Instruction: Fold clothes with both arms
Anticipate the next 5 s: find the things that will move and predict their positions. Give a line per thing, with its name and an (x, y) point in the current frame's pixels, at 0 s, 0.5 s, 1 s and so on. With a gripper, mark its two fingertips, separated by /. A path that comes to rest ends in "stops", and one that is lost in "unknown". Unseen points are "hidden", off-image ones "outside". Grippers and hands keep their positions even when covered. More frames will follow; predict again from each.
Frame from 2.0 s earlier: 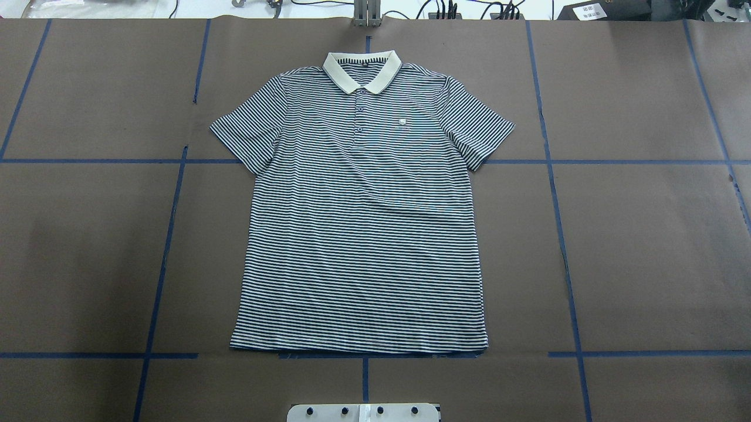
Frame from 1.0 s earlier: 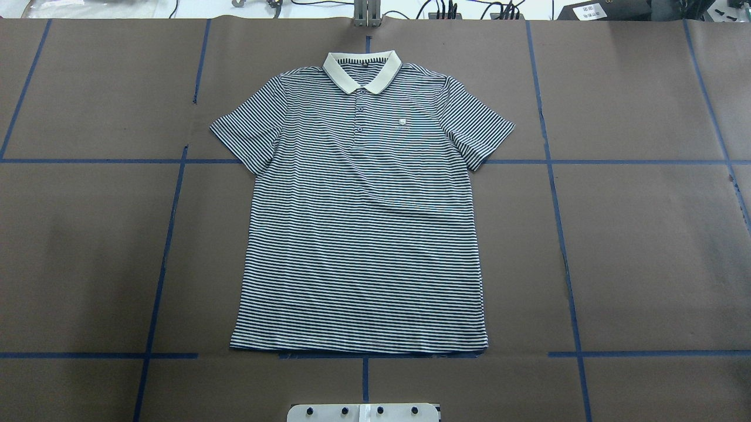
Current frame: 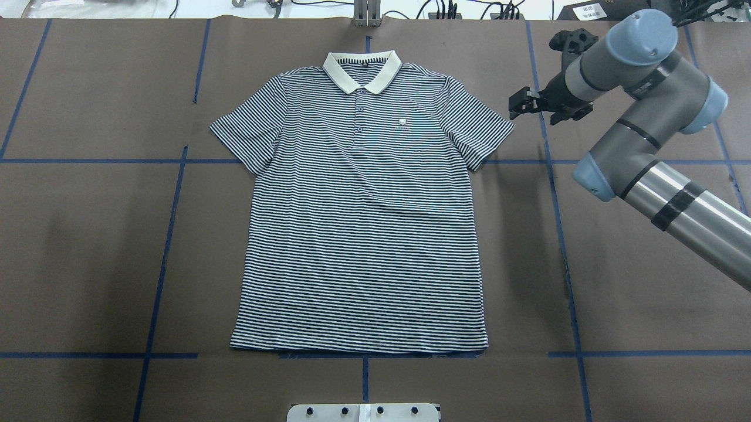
robot's left gripper: outside outside outside outside outside outside outside outside outside (63, 94)/(97, 98) (152, 98)/(188, 97)
robot's right gripper: (514, 115)/(551, 120) (494, 110)/(526, 118) (496, 115)/(525, 122) (500, 120)/(524, 125) (508, 121)/(508, 121) (469, 106)/(469, 107) (429, 100)/(429, 100) (426, 100)/(427, 100) (407, 87)/(438, 97) (439, 84)/(478, 100) (482, 85)/(521, 103)

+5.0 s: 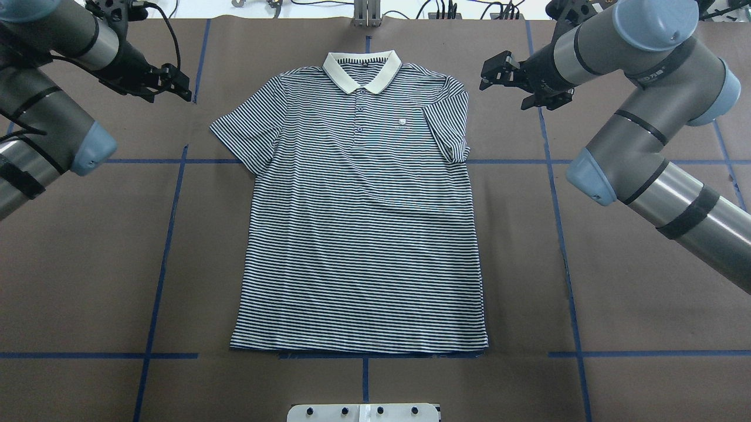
robot's left gripper: (155, 99)/(190, 98) (182, 111)/(210, 111) (204, 125)/(226, 126) (209, 125)/(226, 126) (208, 123)/(224, 124) (219, 122)/(219, 122) (228, 114)/(229, 114) (216, 118)/(228, 119) (211, 122)/(225, 123) (209, 125)/(225, 127) (209, 128)/(226, 129)

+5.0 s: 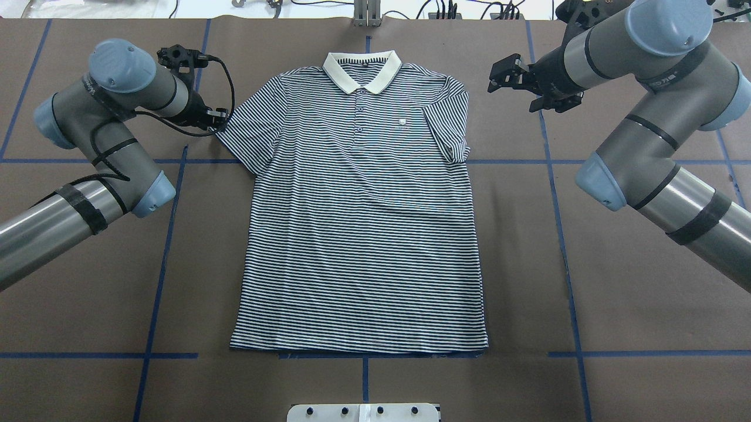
robot's left gripper: (209, 128)/(226, 129) (212, 130)/(227, 131) (220, 130)/(229, 130) (241, 119)/(242, 119) (293, 117)/(294, 117) (309, 112)/(310, 112) (304, 117)/(317, 116) (280, 141)/(305, 139) (252, 155)/(279, 153) (249, 158)/(278, 156) (247, 161)/(276, 159)
robot's right gripper: (492, 87)/(530, 105) (493, 87)/(531, 105) (494, 88)/(532, 106) (493, 88)/(532, 106) (492, 87)/(531, 105) (491, 87)/(530, 105) (489, 88)/(528, 107) (449, 149)/(486, 170) (435, 261)/(469, 281) (455, 314)/(488, 336) (469, 330)/(502, 352)

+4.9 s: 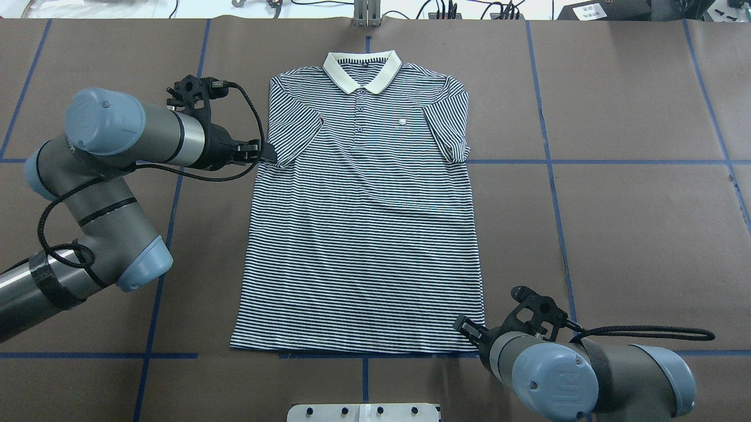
robot's left gripper: (248, 160)/(276, 158) (246, 162)/(274, 160) (245, 162)/(273, 160) (245, 161)/(273, 159) (245, 160)/(273, 158) (240, 171)/(268, 166) (223, 253)/(252, 244) (225, 331)/(255, 321) (228, 348)/(254, 338) (226, 349)/(250, 340) (233, 347)/(246, 342)
robot's right gripper: (468, 328)/(501, 350) (470, 334)/(501, 354) (474, 337)/(497, 352) (476, 335)/(496, 349) (482, 337)/(487, 340) (480, 333)/(481, 334) stops

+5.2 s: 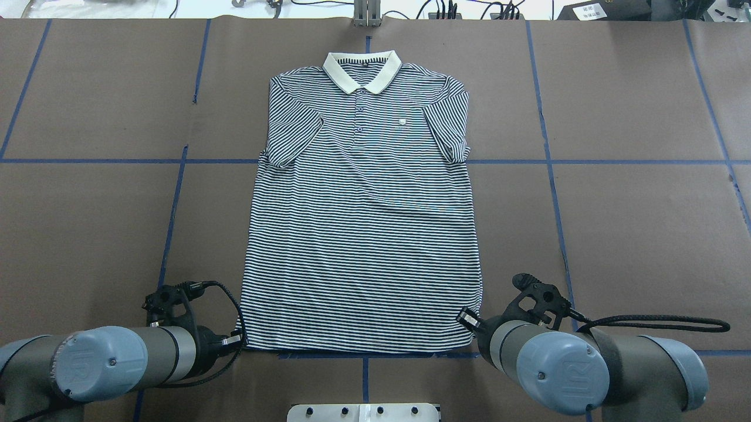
striped polo shirt: (361, 207) (363, 220) (364, 233) (365, 228) (364, 197) (361, 173) (358, 162) (358, 158) stops
robot's left gripper: (239, 345)/(242, 344) (245, 345)/(245, 344) (251, 379)/(252, 379) (249, 376)/(250, 375) (265, 250)/(265, 250) (245, 164)/(246, 164) (244, 139)/(245, 139) (247, 130)/(248, 130) (249, 124)/(250, 124) (251, 122)/(251, 122) (247, 118)/(248, 118)
robot's right gripper: (479, 328)/(480, 329) (479, 327)/(480, 328) (497, 335)/(498, 336) (506, 328)/(507, 329) (469, 233)/(470, 234) (457, 141)/(458, 142) (452, 110)/(453, 111) (458, 100)/(459, 101) (459, 97)/(460, 98) stops

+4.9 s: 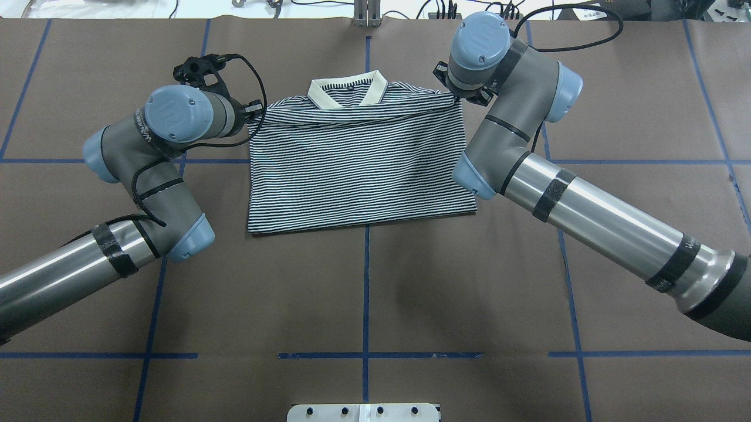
robot's left gripper: (248, 119)/(248, 118) (247, 117)/(248, 117) (249, 116)/(250, 116) (239, 119)/(260, 111) (242, 117)/(279, 103) stops
robot's right gripper: (459, 94)/(460, 94) (458, 93)/(459, 94) (457, 93)/(458, 94) (445, 84)/(468, 99) (434, 85)/(467, 107) (446, 146)/(480, 168) (457, 175)/(487, 196) (463, 194)/(483, 208) (472, 214)/(473, 215) (469, 215)/(469, 215) (467, 209)/(478, 217)

